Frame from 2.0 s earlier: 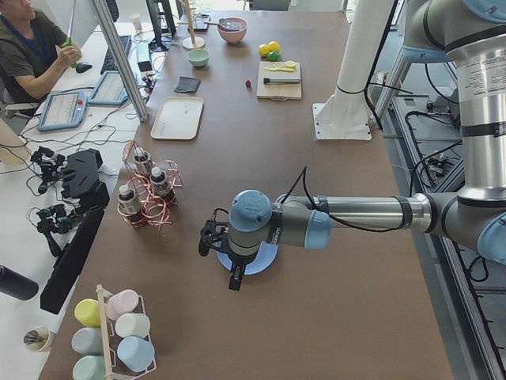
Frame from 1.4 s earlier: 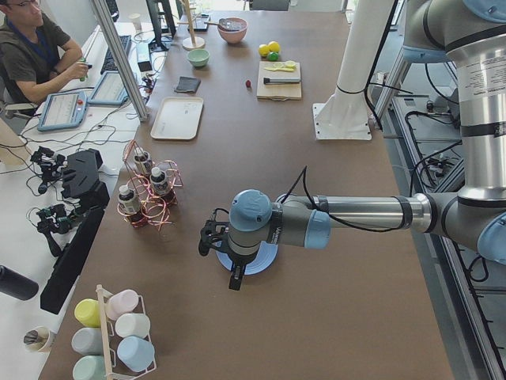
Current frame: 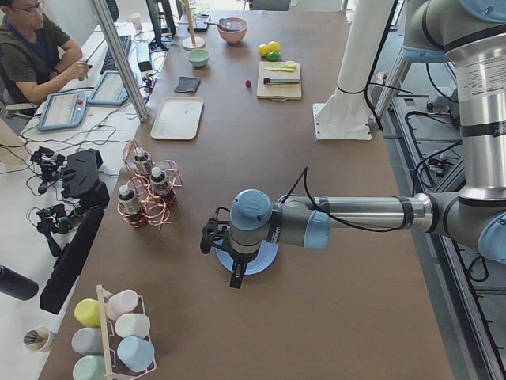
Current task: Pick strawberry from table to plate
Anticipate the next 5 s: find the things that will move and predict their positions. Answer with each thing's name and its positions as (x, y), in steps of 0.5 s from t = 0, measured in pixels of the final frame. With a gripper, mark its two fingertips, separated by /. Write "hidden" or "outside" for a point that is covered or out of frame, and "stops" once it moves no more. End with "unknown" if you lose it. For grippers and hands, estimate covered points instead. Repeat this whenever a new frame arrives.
blue plate: (247, 245) (247, 245) (247, 245) (247, 245) (247, 245) (247, 245) (247, 245) (246, 244) (243, 239) (239, 214) (237, 170)
robot's left gripper: (236, 281)/(243, 253) (235, 281)/(243, 252) (236, 284)/(243, 255) (235, 288)/(242, 260) (236, 289)/(242, 264) (236, 287)/(242, 264) (236, 285)/(241, 266) (235, 283)/(239, 268) (234, 274)/(234, 272) (232, 248)/(232, 247) (234, 192)/(234, 191)
robot's right gripper: (251, 8)/(249, 2) (252, 8)/(249, 2) (252, 8)/(249, 2) (251, 9)/(249, 3) (251, 11)/(249, 6) (251, 12)/(249, 8) (252, 11)/(249, 7) (254, 11)/(250, 6) (254, 11)/(250, 6) (249, 9)/(246, 5) (243, 22)/(242, 18)

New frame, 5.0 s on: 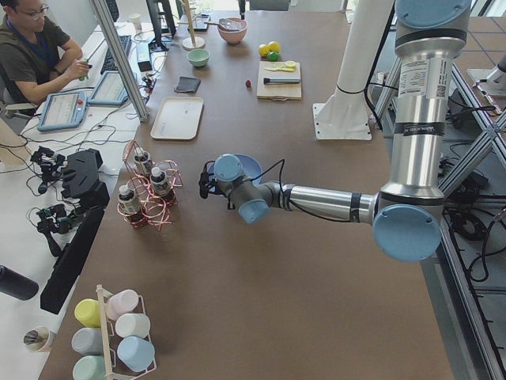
blue plate: (236, 173) (246, 142) (256, 119) (262, 116) (268, 114) stops
red strawberry: (248, 83) (248, 83) (248, 83) (248, 83) (248, 83) (247, 82) (246, 81) hidden hidden hidden (274, 116)
robot's left gripper: (233, 197)/(233, 196) (245, 150)/(244, 149) (264, 133)/(264, 132) (272, 130)/(272, 129) (274, 132)/(271, 122) (274, 133)/(271, 120) (265, 132)/(262, 119) (238, 148)/(238, 134) (226, 169)/(228, 155) (228, 172)/(229, 158) (229, 173)/(230, 158)
robot's right gripper: (243, 20)/(242, 16) (242, 46)/(242, 41) (249, 71)/(248, 64) (249, 83)/(249, 75) (247, 87)/(247, 79) (247, 87)/(247, 84) (245, 84)/(245, 81) (258, 99)/(258, 96) (271, 114)/(272, 111) (272, 117)/(273, 114) (268, 115)/(269, 108)

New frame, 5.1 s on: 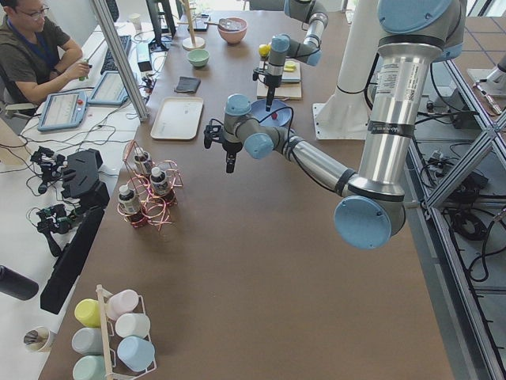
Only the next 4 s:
robot's left gripper: (229, 173)/(230, 158) (224, 188)/(226, 171) (223, 222)/(228, 204) (236, 259)/(243, 234) (231, 258)/(238, 232) (232, 264)/(238, 238) (232, 267)/(238, 240) stops
robot's right gripper: (266, 111)/(268, 104) (244, 67)/(246, 60) (239, 25)/(237, 19) (246, 7)/(243, 2) stops

